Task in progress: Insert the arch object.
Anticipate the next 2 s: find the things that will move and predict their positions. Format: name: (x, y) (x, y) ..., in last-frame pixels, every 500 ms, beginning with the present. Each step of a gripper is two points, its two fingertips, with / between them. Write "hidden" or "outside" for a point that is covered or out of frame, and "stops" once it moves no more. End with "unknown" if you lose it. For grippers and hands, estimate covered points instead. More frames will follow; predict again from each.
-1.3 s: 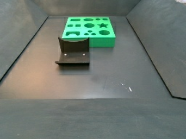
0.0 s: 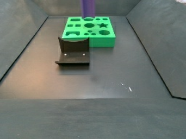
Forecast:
purple arch peg: (88, 8) (80, 13) (77, 15) (74, 16) (72, 17)
robot gripper: outside (69, 3)/(87, 3) (67, 7)/(85, 7) (65, 11)/(83, 11) (63, 15)/(81, 15)

